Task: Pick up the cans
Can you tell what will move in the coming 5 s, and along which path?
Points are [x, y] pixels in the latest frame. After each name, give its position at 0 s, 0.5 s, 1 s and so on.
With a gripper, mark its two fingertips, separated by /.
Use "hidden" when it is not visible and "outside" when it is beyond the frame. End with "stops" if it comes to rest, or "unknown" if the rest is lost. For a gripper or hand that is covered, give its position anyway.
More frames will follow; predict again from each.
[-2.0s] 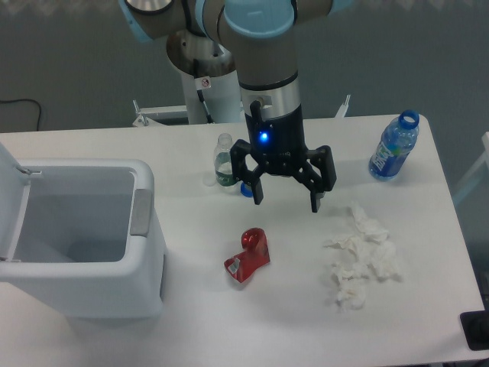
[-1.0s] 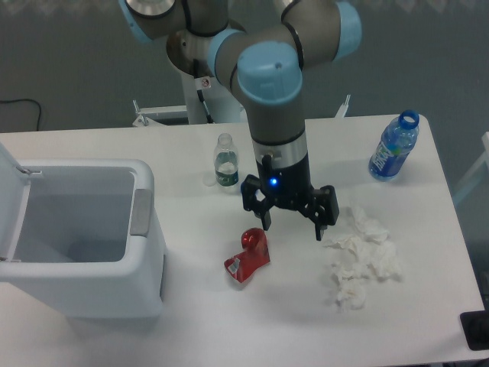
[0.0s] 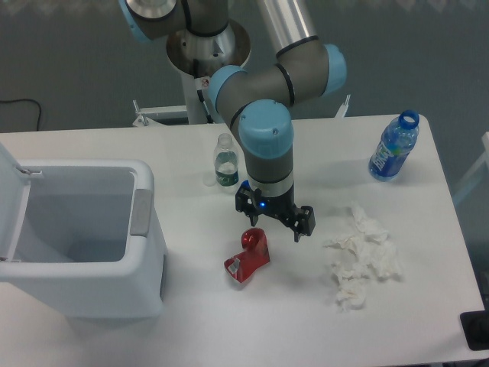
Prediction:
gripper: [296, 238]/[256, 223] [291, 234]/[252, 222] [281, 259]/[243, 243] [262, 277]/[229, 252] [254, 279]/[225, 251] [251, 278]/[222, 251] [248, 279]/[220, 252] [247, 281]/[219, 254] [246, 279]/[222, 256] [244, 278]/[224, 260] [244, 278]/[227, 262]

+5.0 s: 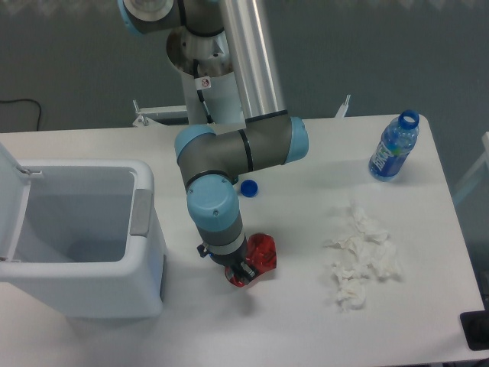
crushed red can: [252, 259] [254, 261] [257, 276] [256, 295] [262, 290] [257, 295] [264, 291] [264, 291] [257, 294] stops
gripper: [244, 278]/[227, 262] [243, 277]/[229, 263] [255, 271]/[239, 257] [259, 267]/[244, 254] [273, 270]/[246, 253] [293, 272]/[246, 270] [294, 280]/[251, 295] [288, 275]/[250, 295] [302, 286]/[259, 301] [312, 285]/[268, 298] [316, 282]/[273, 296]

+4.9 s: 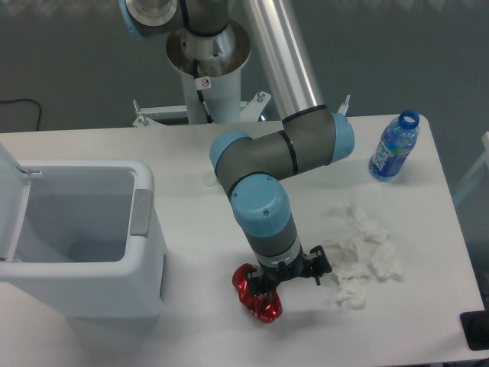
gripper: [316, 282]/[272, 296] [314, 277]/[276, 299] [308, 282]/[272, 305] [307, 288]/[271, 313] [300, 302]/[264, 326] [295, 310]/[258, 334] [293, 305]/[257, 328] [292, 298]/[256, 320] [294, 296]/[258, 319] [290, 299]/[260, 318] [287, 301]/[262, 317]

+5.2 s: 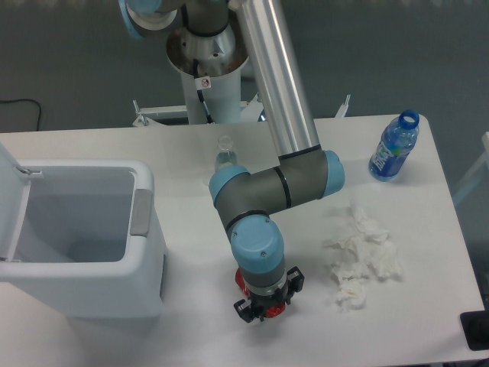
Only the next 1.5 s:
crushed red can: [261, 290] [263, 287] [284, 269] [306, 242]
gripper: [285, 302]/[263, 317] [286, 301]/[263, 314] [304, 289]/[275, 297] [321, 272]/[289, 267]

